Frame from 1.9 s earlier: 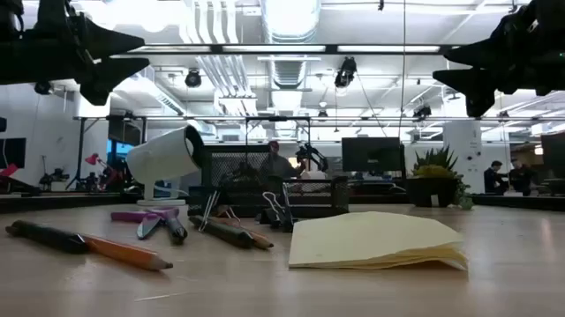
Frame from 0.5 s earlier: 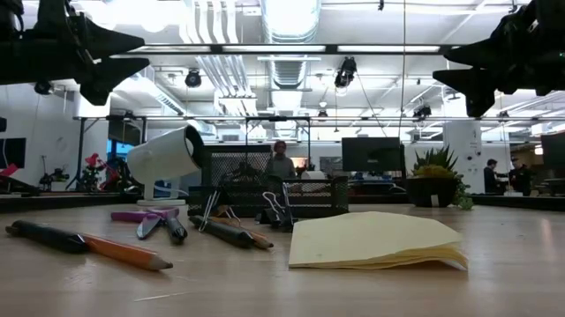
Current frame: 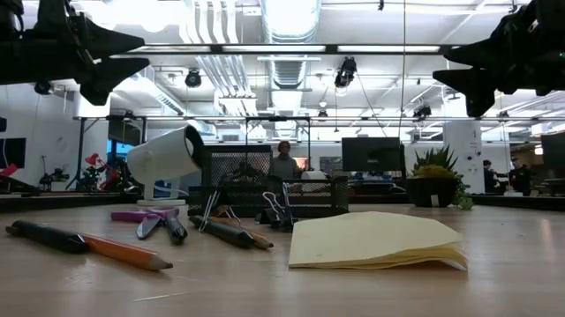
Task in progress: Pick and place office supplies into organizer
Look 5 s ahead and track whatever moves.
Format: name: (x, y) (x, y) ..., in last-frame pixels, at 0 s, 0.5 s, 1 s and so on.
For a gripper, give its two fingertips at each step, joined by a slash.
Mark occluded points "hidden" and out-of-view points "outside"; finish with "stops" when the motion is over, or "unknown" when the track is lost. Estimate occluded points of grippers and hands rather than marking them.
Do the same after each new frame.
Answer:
robot's right gripper: (441, 58)/(432, 75) (436, 57)/(430, 80) (430, 55)/(429, 77) (374, 44)/(378, 67) (371, 79)/(381, 101) (325, 133)/(345, 149) (298, 181)/(328, 186) (288, 152)/(309, 158) (257, 161)/(308, 178) (263, 161)/(306, 163) (268, 180)/(307, 177)

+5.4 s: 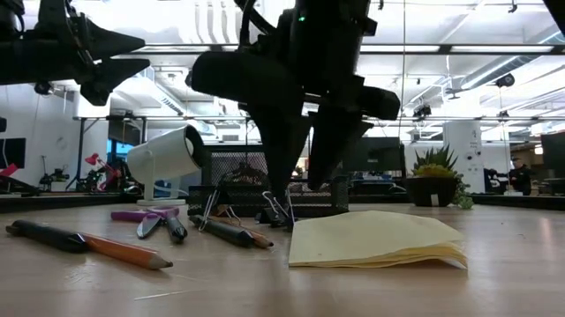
black binder clip: (290, 214) (291, 212) (296, 210) (243, 162) (226, 156) (231, 179) (235, 197) stops
robot's right gripper: (279, 194)/(310, 189) (280, 201)/(295, 200) (289, 206)/(290, 206) (247, 145)/(248, 145) (222, 148)/(222, 148) (227, 157)/(232, 159) (230, 128)/(247, 136) (261, 161)/(257, 165) (274, 200)/(265, 199) (281, 207)/(276, 207) (272, 206)/(269, 206)

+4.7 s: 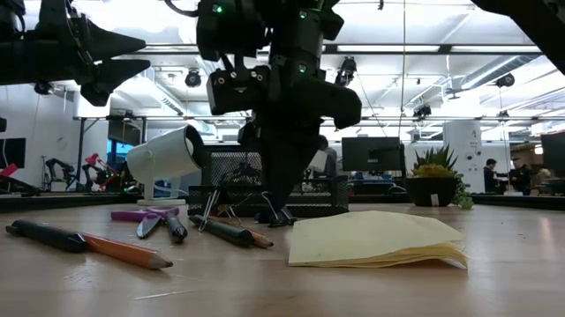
black binder clip: (276, 211) (274, 210) (245, 171) (226, 157) (222, 180) (221, 192) (223, 198) hidden hidden hidden hidden
robot's right gripper: (275, 207)/(272, 206) (271, 205)/(270, 205) (245, 161)/(245, 161) (215, 155)/(215, 155) (213, 167)/(213, 167) (220, 177)/(222, 177) (209, 157)/(223, 156) (208, 158)/(232, 163) (196, 191)/(230, 195) (211, 209)/(233, 210) (208, 197)/(210, 197)

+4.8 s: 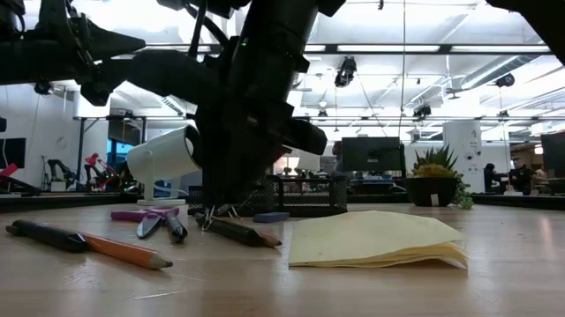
black binder clip: (219, 207) (215, 191) (213, 180) (212, 179) (210, 194) (212, 200) stops
purple eraser: (271, 217) (271, 217) (271, 217) (271, 217) (271, 217) (271, 217) (271, 217) (271, 217) (271, 217) (272, 217) (263, 198)
robot's right gripper: (211, 205)/(220, 206) (209, 172)/(210, 173) (212, 155)/(213, 155) (209, 172)/(212, 172) (200, 168)/(213, 171) (256, 150)/(247, 146) (275, 185)/(260, 181) (282, 207)/(263, 201) (288, 224)/(267, 218) (284, 230)/(275, 228) (267, 204)/(263, 203)

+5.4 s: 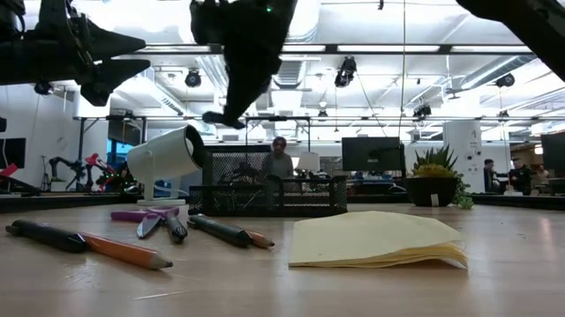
purple eraser: (223, 120) (228, 154) (225, 184) (225, 202) (225, 202) (225, 202) hidden hidden hidden (225, 202) (225, 202)
black pen: (221, 231) (221, 231) (221, 231) (221, 231) (221, 231) (221, 231) (221, 231) (220, 231) (229, 234) (235, 219) (218, 165)
robot's right gripper: (227, 125)/(228, 127) (220, 153)/(223, 155) (219, 172)/(227, 172) (223, 153)/(235, 155) (221, 149)/(237, 157) (192, 166)/(223, 176) (208, 187)/(229, 192) (221, 222)/(233, 223) (245, 254)/(256, 253) (218, 222)/(229, 223) (189, 140)/(199, 146)

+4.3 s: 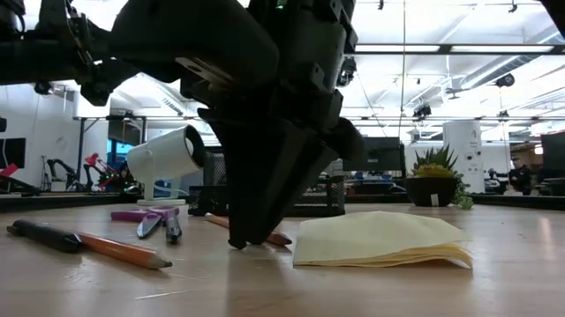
black pen: (240, 237) (223, 183) (207, 129) (204, 113) (203, 117) (203, 105) (205, 83) (199, 63) (182, 62) (191, 97) (176, 84)
robot's left gripper: (148, 65)/(144, 50) (148, 65)/(144, 50) (134, 17)/outside outside (64, 34)/outside outside outside outside outside outside outside
robot's right gripper: (242, 247)/(253, 246) (188, 158)/(198, 163) (190, 115)/(200, 123) (205, 123)/(215, 130) (202, 125)/(213, 130) (191, 121)/(203, 126) (193, 72)/(203, 76) (201, 82)/(211, 86) (175, 74)/(188, 82) (188, 109)/(202, 116) (186, 103)/(199, 110)

